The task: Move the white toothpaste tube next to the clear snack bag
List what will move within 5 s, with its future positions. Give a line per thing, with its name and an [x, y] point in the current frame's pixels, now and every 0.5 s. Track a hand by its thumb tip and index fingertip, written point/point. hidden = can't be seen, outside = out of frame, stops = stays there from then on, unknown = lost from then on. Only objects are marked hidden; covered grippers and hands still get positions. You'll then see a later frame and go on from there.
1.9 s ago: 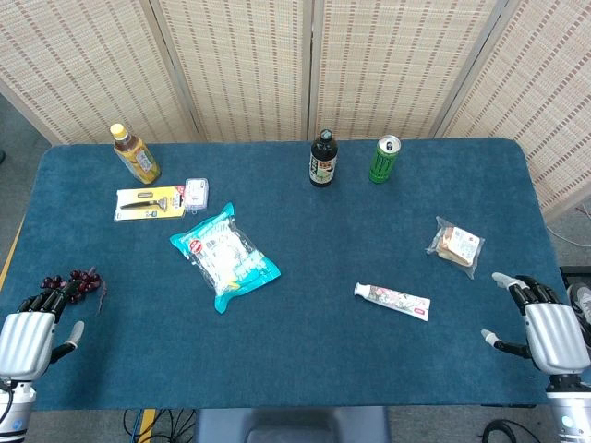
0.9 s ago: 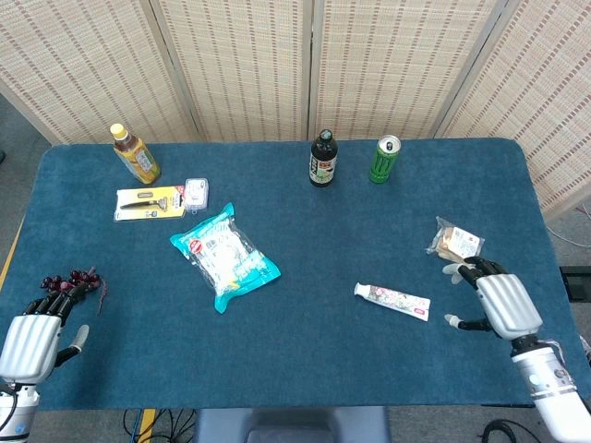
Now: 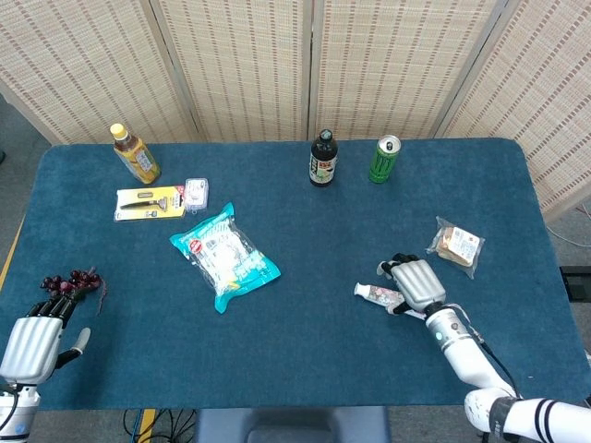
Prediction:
white toothpaste tube: [392, 301] [392, 302] [394, 303] [395, 304] [394, 304] [391, 306] [383, 306] [375, 298] [351, 289] [327, 290] [312, 294]
left robot hand: [87, 330]/[88, 289] [82, 333]/[84, 292] [83, 333]/[84, 292] [80, 334]/[82, 293] [79, 334]/[79, 293] [79, 335]/[79, 294] [82, 328]/[84, 286] [114, 309]/[128, 270] [162, 296]/[185, 259] [197, 302]/[227, 270] [215, 308]/[247, 279]
right robot hand: [389, 309]/[379, 271] [374, 318]/[362, 282] [383, 319]/[372, 283] [384, 317]/[375, 286] [382, 314]/[376, 289] [378, 314]/[372, 291] [372, 313]/[366, 290] [365, 301]/[357, 280] [339, 294]/[327, 274] [314, 296]/[301, 277] [298, 301]/[284, 282]

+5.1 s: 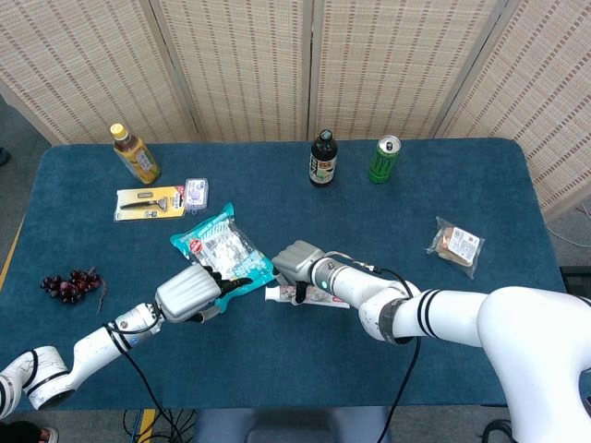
white toothpaste tube: [308, 295] [296, 295] [292, 299] [293, 301] [294, 302] [293, 303] [292, 305] [293, 303] stops
left robot hand: [219, 309]/[251, 281] [221, 314]/[253, 287] [221, 320]/[254, 294] [218, 322]/[250, 297] [219, 324]/[252, 299] [221, 328]/[254, 302] [222, 330]/[256, 303] [222, 330]/[255, 304] [221, 331]/[254, 306] stops
right robot hand: [295, 302]/[281, 283] [284, 303]/[270, 285] [279, 306]/[265, 289] [281, 308]/[267, 291] [281, 309]/[268, 293] [280, 311]/[266, 294] [279, 312]/[266, 295] [279, 311]/[266, 294] [278, 311]/[266, 294] [278, 309]/[267, 292] [280, 306]/[269, 290]

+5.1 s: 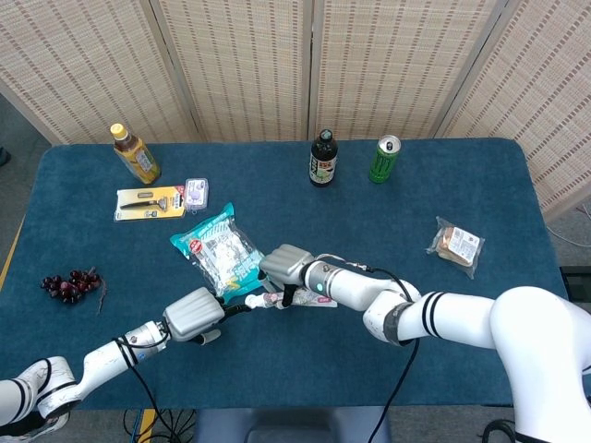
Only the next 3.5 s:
white toothpaste tube: [294, 299] [280, 303] [288, 292] [293, 294] [275, 296] [258, 305] stops
left robot hand: [219, 332]/[251, 308] [220, 332]/[251, 308] [213, 322]/[243, 296] [206, 318]/[234, 291] [198, 311]/[226, 282] [180, 298]/[203, 266] [124, 287]/[135, 248] [81, 302]/[80, 261]
right robot hand: [280, 305]/[270, 290] [280, 305]/[267, 287] [289, 293]/[276, 274] [293, 296]/[278, 276] [298, 283]/[276, 249] [327, 270]/[297, 213] [407, 268]/[397, 211] [470, 290]/[476, 234]

